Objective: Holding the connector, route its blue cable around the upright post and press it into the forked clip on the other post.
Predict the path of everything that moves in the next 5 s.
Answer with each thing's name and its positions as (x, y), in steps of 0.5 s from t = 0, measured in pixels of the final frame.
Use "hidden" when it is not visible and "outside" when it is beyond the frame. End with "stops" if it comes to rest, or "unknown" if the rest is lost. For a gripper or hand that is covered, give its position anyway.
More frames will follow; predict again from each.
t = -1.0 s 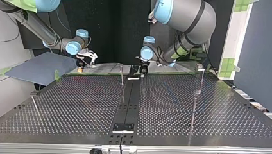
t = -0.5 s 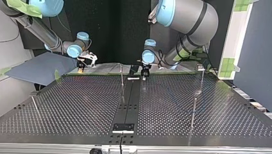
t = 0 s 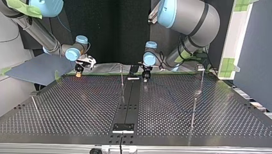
robot's left gripper: (145, 81) (146, 81) (146, 80) (147, 80) (145, 79) (144, 75) (140, 70) (130, 63) (123, 60) (125, 59) (126, 58)

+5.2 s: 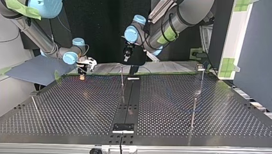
robot's left gripper: (126, 58) (128, 57) (128, 56) (131, 54) (130, 52) (134, 47) (134, 41) (135, 37) (137, 34) (142, 32) (142, 32)
robot's right gripper: (83, 76) (84, 76) (84, 76) (84, 76) (86, 75) (86, 75) (87, 76) (87, 75) (88, 75) (85, 76) (82, 82)

